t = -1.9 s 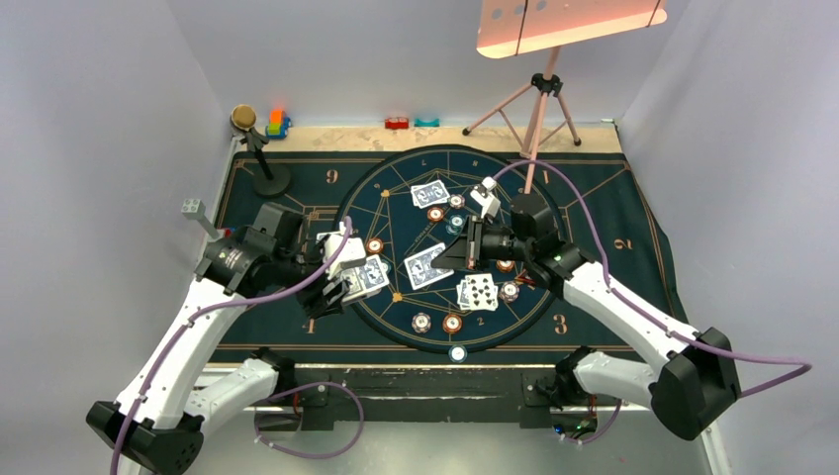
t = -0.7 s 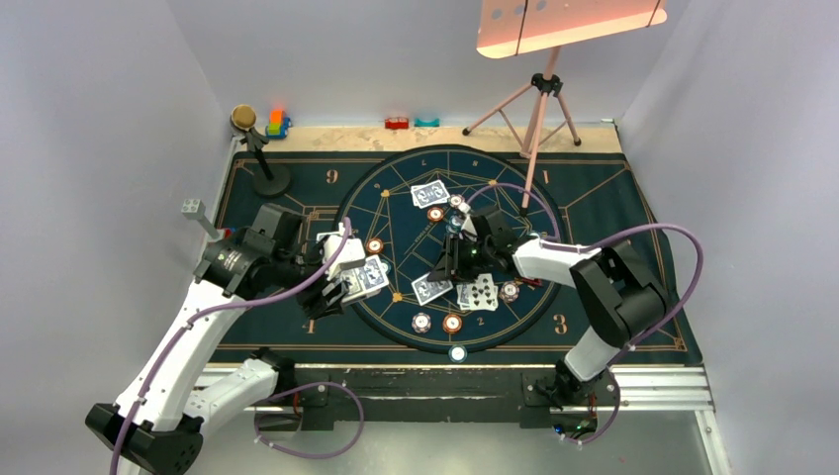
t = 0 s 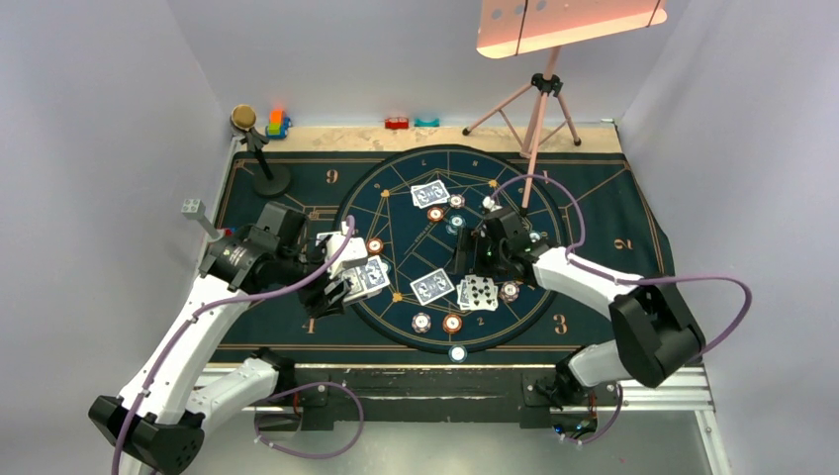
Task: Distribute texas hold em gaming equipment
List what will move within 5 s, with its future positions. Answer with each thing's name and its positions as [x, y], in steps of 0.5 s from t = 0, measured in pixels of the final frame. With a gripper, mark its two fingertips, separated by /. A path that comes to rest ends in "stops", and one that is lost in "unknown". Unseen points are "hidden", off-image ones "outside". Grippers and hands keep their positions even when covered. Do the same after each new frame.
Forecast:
ten of spades card: [481, 293] [481, 295] [481, 302] [481, 308] [481, 308] [484, 317] [485, 320] [485, 321] [486, 325] [489, 337] [486, 353]
blue-backed playing card: [477, 294] [477, 295] [476, 299] [476, 303] [476, 303] [478, 308] [480, 311] [480, 311] [480, 315] [482, 327] [482, 341]
right gripper: [447, 268]/[460, 277] [449, 273]/[462, 283] [446, 277]/[460, 286] [443, 277]/[456, 286] [447, 288]/[461, 296] [453, 300]/[468, 308] [447, 282]/[460, 291] [445, 283]/[460, 292] [447, 292]/[463, 301] [455, 306]/[470, 316] [464, 326]/[479, 334]

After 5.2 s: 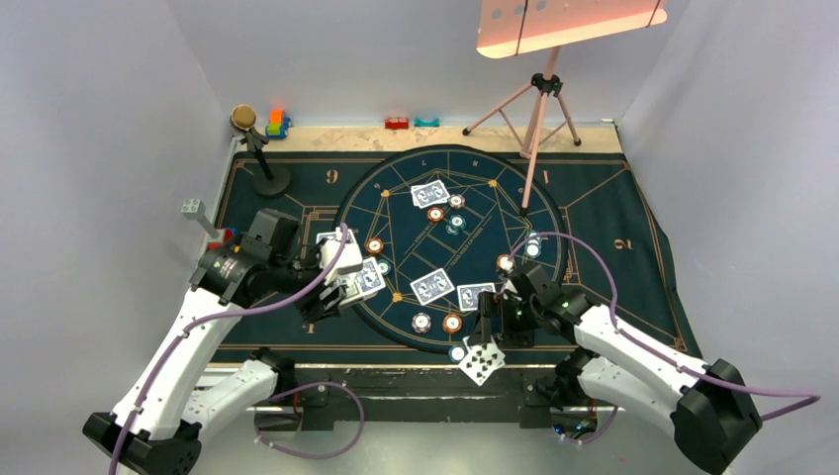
blue-backed playing card: [431, 286] [431, 286] [431, 286] [440, 287] [470, 290] [482, 293] stops
red number card: [362, 278] [362, 278] [361, 279] [360, 280] [359, 281] [359, 281] [363, 279] [365, 277] [367, 275] [372, 272] [380, 266]
right gripper: [469, 340]/[484, 345] [422, 280]/[437, 285] [382, 274]/[396, 281] [390, 278]/[405, 286] [420, 281]/[435, 289] [420, 258]/[434, 266] [381, 256]/[388, 266] [368, 262]/[372, 271] [367, 267]/[371, 273] [373, 266]/[375, 271] [383, 260]/[386, 265]

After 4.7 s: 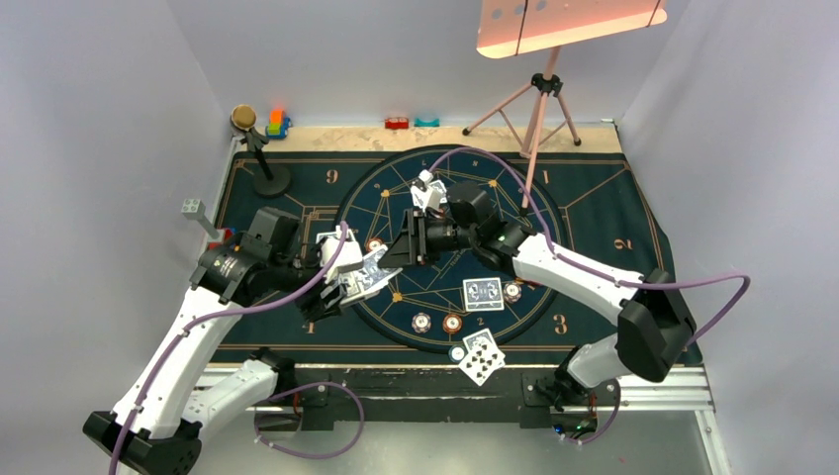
deck of blue-backed cards: [359, 282] [359, 282] [359, 283] [356, 289] [351, 302] [351, 300] [351, 299] [352, 298] [354, 293] [357, 289] [358, 286]
red number card: [376, 269] [384, 264] [400, 250] [425, 227] hidden hidden hidden [434, 249] stops
court picture card: [363, 279] [364, 278] [365, 279] [362, 286] [357, 299] [357, 298] [357, 297] [357, 296] [360, 292] [362, 286] [364, 284]
left gripper: [355, 273]/[353, 291] [355, 273]/[353, 291] [355, 274]/[352, 292] [352, 281]/[349, 299] [347, 292]/[345, 311] [347, 291]/[345, 309] [347, 290]/[345, 308] [348, 289]/[345, 307] [350, 284]/[348, 302] [353, 280]/[350, 298] [354, 277]/[351, 295]
right gripper: [378, 262]/[380, 268] [388, 257]/[391, 262] [405, 244]/[408, 248] [428, 224]/[430, 228] [421, 242]/[425, 245] [415, 246]/[420, 249] [410, 249]/[416, 250] [406, 245]/[416, 242] [396, 241]/[404, 250] [379, 255]/[386, 265] [366, 271]/[371, 278]

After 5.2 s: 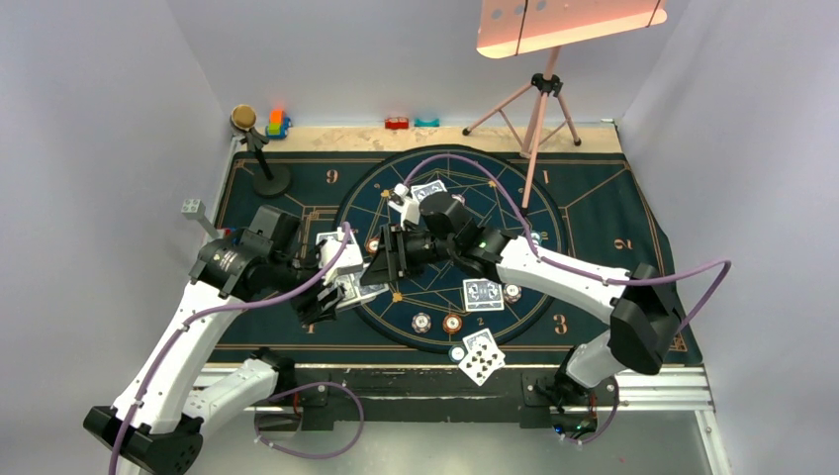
court picture card: [364, 282] [374, 277] [386, 267] [402, 263] [423, 268] [449, 249] [455, 243] [440, 247] stops
right gripper: [359, 279]/[363, 285] [371, 275]/[374, 279] [385, 265]/[388, 269] [405, 257]/[407, 261] [427, 255]/[429, 259] [444, 237]/[447, 240] [439, 233]/[443, 236] [417, 240]/[423, 240] [406, 235]/[417, 230] [392, 218]/[407, 216] [382, 248]/[392, 258]

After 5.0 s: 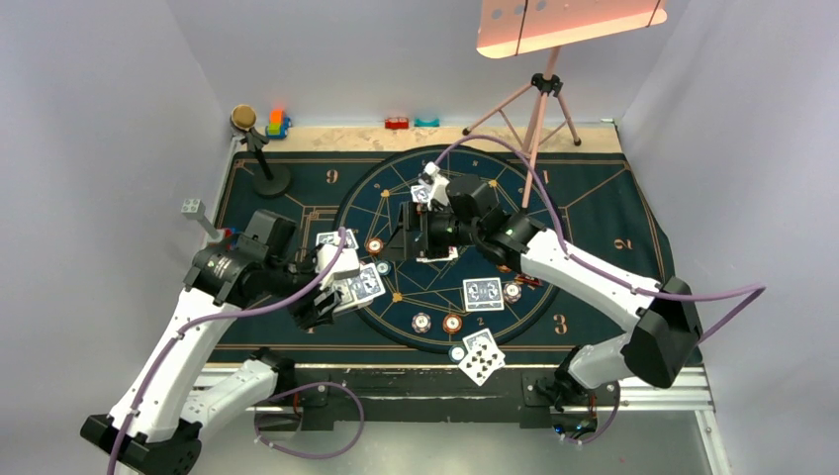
black number card: [362, 283] [364, 281] [372, 278] [379, 275] [386, 272] [419, 250] [459, 240] [482, 241] [461, 245] [450, 249] [448, 252]
right gripper: [381, 251]/[391, 262] [361, 257]/[367, 270] [372, 259]/[377, 269] [383, 261]/[387, 268] [394, 262]/[397, 266] [422, 241]/[425, 245] [456, 229]/[459, 232] [471, 229]/[475, 231] [447, 235]/[451, 238] [429, 244]/[439, 241] [408, 247]/[424, 242]

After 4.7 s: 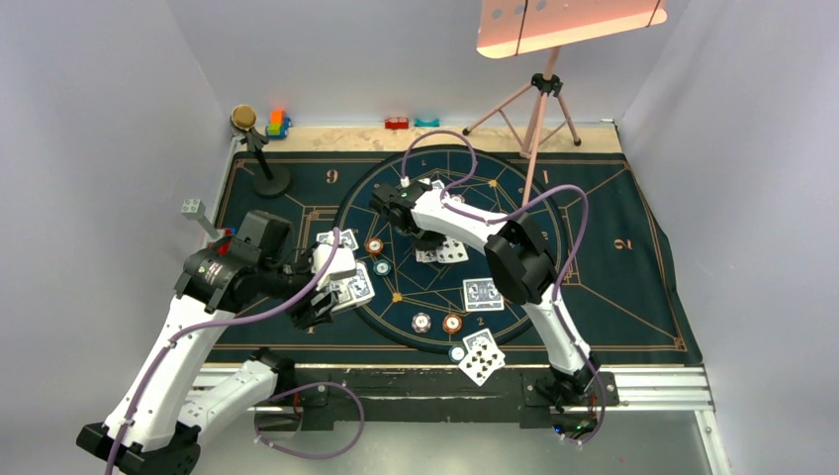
blue-backed playing card: [350, 285] [350, 285] [352, 284] [355, 284] [355, 283] [359, 282] [371, 278] [381, 272] [391, 265] [410, 253] [421, 265]
right gripper: [423, 248]/[437, 241] [402, 242]/[420, 239] [399, 233]/[412, 237] [363, 267]/[370, 276] [354, 275]/[360, 283] [360, 278]/[363, 283] [373, 272]/[376, 277] [386, 266]/[389, 271] [399, 259]/[401, 263] [418, 245]/[421, 250] [423, 257]/[426, 261]

